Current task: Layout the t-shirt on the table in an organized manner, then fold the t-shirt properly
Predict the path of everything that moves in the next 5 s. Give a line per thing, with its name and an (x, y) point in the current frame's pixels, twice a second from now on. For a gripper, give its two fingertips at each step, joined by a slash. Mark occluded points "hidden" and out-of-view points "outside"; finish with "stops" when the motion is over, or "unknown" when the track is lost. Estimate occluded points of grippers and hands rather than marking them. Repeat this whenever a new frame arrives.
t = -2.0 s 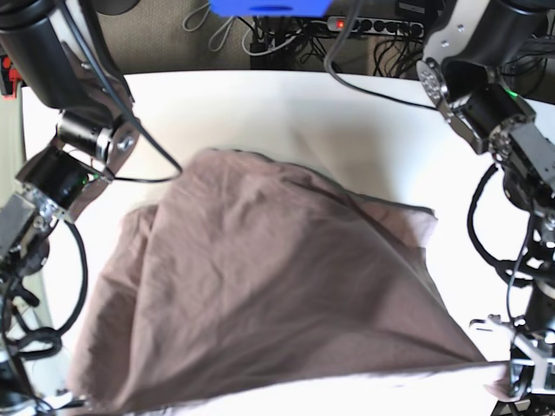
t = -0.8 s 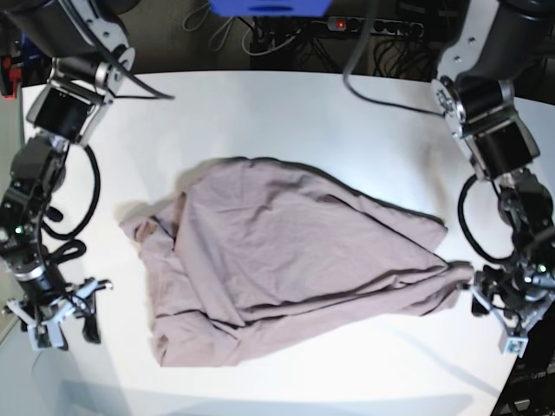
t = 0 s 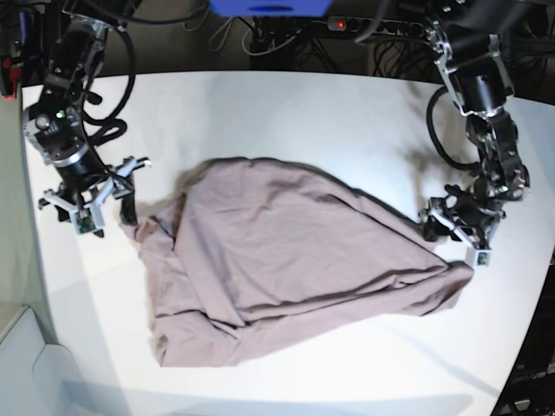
mauve t-shirt: (277, 260) (277, 260) (278, 259) (314, 247) (319, 242) (322, 239) (321, 245) (310, 271) (325, 270) (334, 264) (330, 264)
robot's left gripper: (449, 239)/(426, 238) (435, 245)/(421, 246) (437, 242)/(436, 242) (516, 192)/(515, 192) (517, 180)/(515, 180) (517, 180)/(515, 180) (529, 189)/(528, 189) outside outside outside/(553, 224) (553, 220)/(553, 220)
robot's right gripper: (133, 225)/(105, 235) (135, 212)/(106, 222) (137, 206)/(110, 215) (147, 214)/(116, 222) (183, 178)/(153, 195) (184, 192)/(156, 206) (166, 201)/(164, 202) (127, 288)/(125, 289) (170, 287)/(168, 288) (212, 332)/(206, 335) (202, 268)/(179, 284)

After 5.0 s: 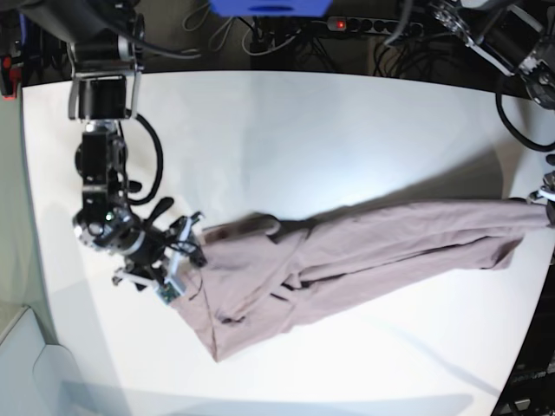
mauve t-shirt: (330, 264) (330, 264) (330, 264) (311, 259) (288, 254) (278, 235) (275, 208) (273, 186) stops
robot's left gripper: (553, 220)/(553, 220) (553, 220)/(553, 220) (553, 209)/(552, 210) outside (539, 251)/(538, 251) (493, 162)/(491, 162) (475, 91)/(474, 91) (488, 69)/(467, 72) outside/(530, 114) (532, 164)/(508, 176) (509, 187)/(487, 199)
robot's right gripper: (202, 268)/(179, 284) (218, 221)/(196, 235) (226, 237)/(210, 245) (187, 237)/(186, 238) (93, 282)/(92, 282) (96, 163)/(94, 163) (72, 135)/(71, 135) (81, 112)/(70, 116) (62, 122)/(40, 126) (79, 121)/(56, 125) (80, 117)/(58, 121)

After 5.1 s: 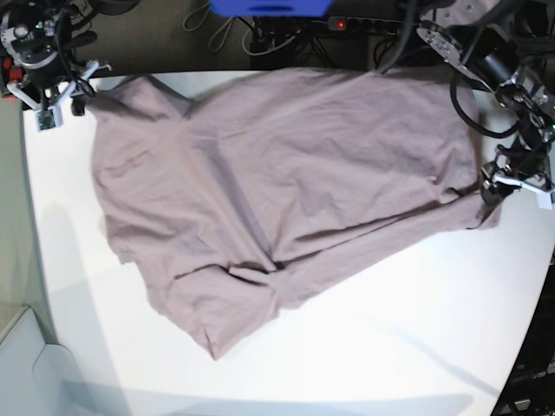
mauve t-shirt: (273, 186) (273, 186) (277, 188) (277, 188) (277, 188) (277, 188) (280, 187) (287, 175) (294, 156) (293, 149) (294, 145)
robot's left gripper: (509, 190)/(488, 202) (494, 194)/(492, 195) (517, 237)/(516, 238) (494, 299)/(493, 300) (501, 262)/(498, 283) (476, 225)/(470, 245) (434, 200)/(433, 200) (477, 158)/(477, 158) (483, 175)/(482, 175) (484, 183)/(484, 183) (484, 183)/(484, 183)
robot's right gripper: (81, 114)/(59, 118) (77, 115)/(55, 119) (77, 118)/(55, 122) (72, 117)/(51, 122) (72, 119)/(50, 124) (67, 164)/(45, 167) (107, 210)/(101, 212) (163, 180)/(161, 180) (143, 99)/(142, 100) (157, 190)/(156, 190) (153, 144)/(152, 144)

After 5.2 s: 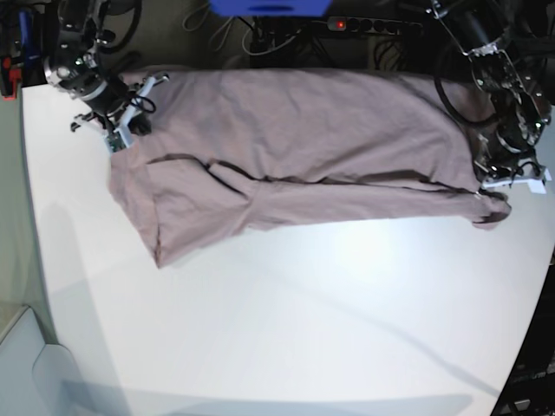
mauve t-shirt: (295, 143) (293, 141) (293, 141) (293, 141) (290, 149) (288, 155) stops
robot's left gripper: (484, 184)/(484, 184) (483, 188)/(483, 188) (483, 192)/(483, 192) (483, 192)/(483, 192) (483, 192)/(483, 192) (479, 189)/(479, 189) (493, 213)/(493, 213) (503, 211)/(495, 225) (506, 205)/(496, 225) (500, 219)/(493, 234) (492, 221)/(489, 228)
robot's right gripper: (146, 130)/(145, 131) (154, 152)/(137, 161) (189, 157)/(165, 172) (179, 181)/(178, 183) (183, 301)/(181, 302) (206, 302)/(204, 303) (187, 267)/(164, 281) (193, 172)/(173, 187) (195, 160)/(175, 174) stops

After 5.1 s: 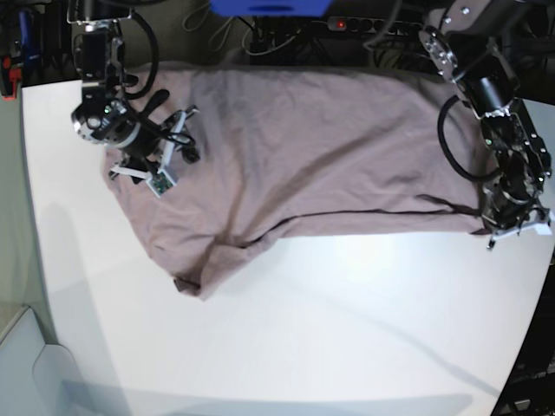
mauve t-shirt: (284, 155) (288, 160) (291, 161) (292, 161) (292, 161) (292, 161) (292, 161) (292, 161) (299, 164) stops
robot's left gripper: (492, 230)/(491, 231) (490, 265)/(490, 266) (512, 251)/(512, 253) (515, 260)/(515, 261) (521, 223)/(511, 268) (538, 223)/(521, 268) (478, 185)/(444, 217) (452, 192)/(442, 198) (456, 184)/(456, 184) (464, 181)/(463, 181) (463, 184)/(463, 184)
robot's right gripper: (195, 159)/(175, 174) (195, 159)/(175, 174) (196, 159)/(176, 173) (197, 157)/(177, 171) (197, 155)/(177, 170) (193, 157)/(172, 173) (205, 207)/(185, 225) (238, 231)/(231, 238) (268, 230)/(264, 235) (181, 357)/(175, 359) (202, 287)/(196, 290)

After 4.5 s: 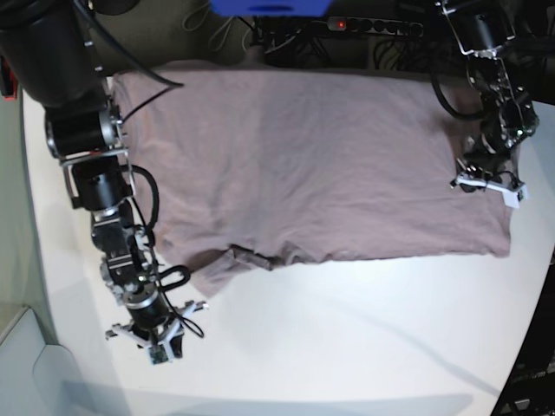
mauve t-shirt: (302, 166) (302, 166) (302, 166) (303, 169) (304, 170) (304, 170) (304, 171) (288, 188) (275, 201) (275, 201) (280, 212)
robot's left gripper: (464, 181)/(463, 181) (463, 184)/(463, 184) (464, 186)/(464, 186) (463, 186)/(463, 186) (464, 186)/(463, 186) (470, 197)/(470, 198) (490, 177)/(490, 177) (479, 209)/(479, 209) (449, 260)/(449, 260) (476, 224)/(476, 224) (477, 208)/(477, 208)
robot's right gripper: (181, 357)/(175, 359) (202, 287)/(196, 290) (197, 256)/(191, 259) (231, 315)/(226, 318) (178, 334)/(171, 335) (179, 270)/(173, 273) (196, 199)/(190, 203) (179, 230)/(174, 232) (113, 289)/(108, 290) (140, 235)/(135, 238) (150, 229)/(145, 231)

